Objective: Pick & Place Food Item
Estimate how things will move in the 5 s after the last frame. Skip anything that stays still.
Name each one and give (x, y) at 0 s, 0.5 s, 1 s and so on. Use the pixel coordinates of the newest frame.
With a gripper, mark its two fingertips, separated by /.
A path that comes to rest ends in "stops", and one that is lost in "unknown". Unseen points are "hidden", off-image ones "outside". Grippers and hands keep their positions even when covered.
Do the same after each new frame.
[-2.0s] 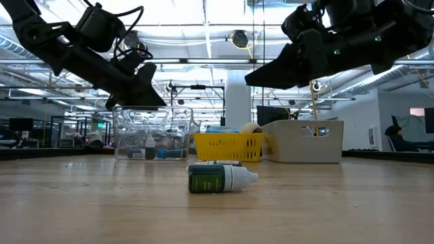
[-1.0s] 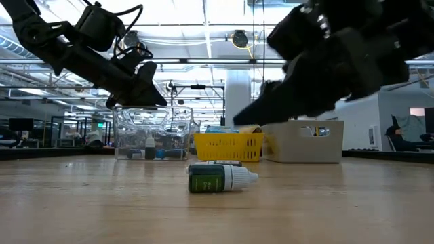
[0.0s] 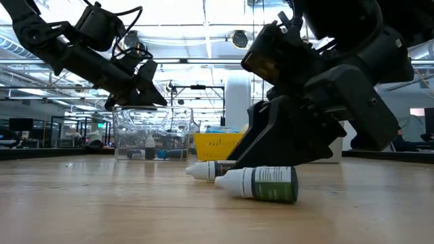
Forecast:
green dropper bottle with white cap: (258, 184) (266, 190) stops
brown dropper bottle with white cap: (214, 171) (215, 164) (229, 111) (242, 58) (241, 55) (239, 53) (238, 51) (238, 53) (237, 56) (238, 55) (238, 52)
robot's left gripper: (158, 109)/(167, 104) (158, 110)/(167, 104) (168, 106)/(175, 95) (186, 55)/(187, 34) (232, 49)/(236, 27) (239, 56)/(243, 35) (239, 55)/(240, 52) (239, 57)/(242, 45) (238, 61)/(244, 38) (238, 62)/(244, 39) (238, 62)/(243, 42)
robot's right gripper: (243, 155)/(237, 153) (241, 149)/(239, 148) (246, 73)/(246, 72) (254, 60)/(255, 59) (251, 57)/(252, 56) (250, 55)/(251, 54) (250, 55)/(251, 54) (251, 56)/(252, 55) (250, 58)/(251, 57) (251, 58)/(252, 57) (250, 53)/(250, 53)

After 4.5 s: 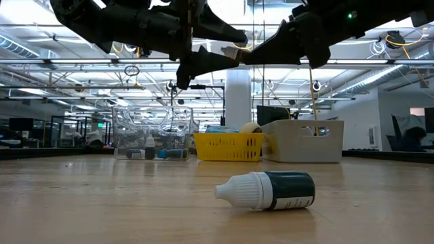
brown dropper bottle with white cap: (238, 55) (238, 52) (237, 53) (193, 61) (174, 94) (164, 134) (163, 144) stops
robot's left gripper: (238, 62)/(244, 39) (238, 62)/(243, 42) (239, 54)/(241, 48) (193, 54)/(195, 50) (166, 97)/(169, 95) (157, 118)/(163, 114) (155, 119)/(165, 113) (158, 116)/(168, 109) (159, 115)/(169, 108) (162, 111)/(172, 103) (162, 111)/(172, 103)
robot's right gripper: (251, 58)/(252, 57) (250, 53)/(250, 53) (250, 54)/(251, 53) (257, 36)/(259, 39) (260, 37)/(262, 39) (260, 37)/(262, 39) (260, 24)/(258, 31) (310, 56)/(280, 80) (307, 146)/(272, 151) (312, 155)/(278, 156) (296, 166)/(268, 164)

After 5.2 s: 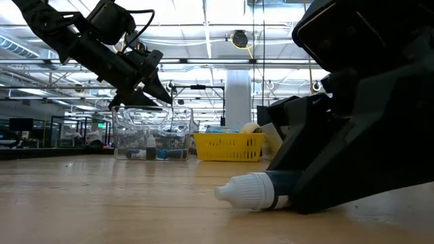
green dropper bottle with white cap: (265, 190) (245, 124) (224, 58) (217, 52) (216, 50) (195, 67) (170, 89) (156, 115) (154, 138) (155, 145) (155, 145)
robot's left gripper: (162, 111)/(172, 103) (173, 99)/(181, 88) (188, 58)/(189, 39) (204, 54)/(206, 35) (220, 54)/(223, 36) (220, 53)/(221, 47) (186, 64)/(188, 61) (154, 123)/(158, 123) (153, 130)/(162, 127) (140, 88)/(142, 76) (109, 73)/(104, 61)
robot's right gripper: (291, 166)/(272, 164) (252, 101)/(249, 100) (236, 47)/(236, 46) (228, 54)/(229, 53) (228, 53)/(229, 52) (227, 53)/(228, 51) (251, 28)/(253, 30) (279, 26)/(280, 31) (292, 29)/(293, 34) (304, 16)/(303, 23) (321, 31)/(317, 35)

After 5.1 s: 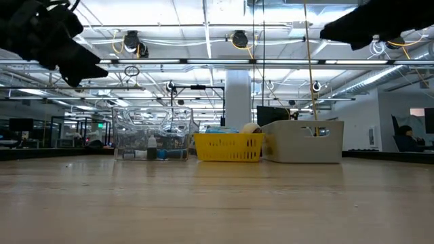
robot's left gripper: (107, 76)/(101, 64) (101, 60)/(92, 47) (107, 63)/(95, 50) stops
robot's right gripper: (323, 27)/(319, 32) (340, 22)/(334, 30) (347, 34)/(341, 41) (335, 46)/(331, 53) (344, 61)/(339, 65) (343, 66)/(338, 70) stops

